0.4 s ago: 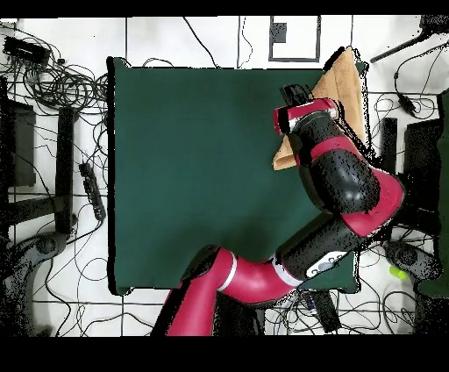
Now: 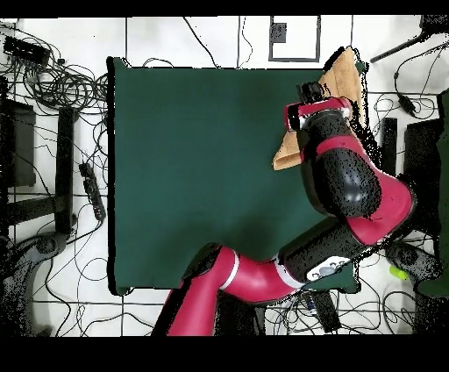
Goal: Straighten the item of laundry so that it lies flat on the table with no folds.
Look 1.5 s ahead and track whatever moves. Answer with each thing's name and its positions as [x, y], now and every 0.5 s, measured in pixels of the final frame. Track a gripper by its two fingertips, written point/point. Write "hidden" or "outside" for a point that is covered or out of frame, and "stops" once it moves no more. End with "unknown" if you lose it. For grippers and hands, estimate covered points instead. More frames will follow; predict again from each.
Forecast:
gripper: [311, 82]/[311, 82] [324, 73]/[324, 73] [343, 38]/[343, 38] outside

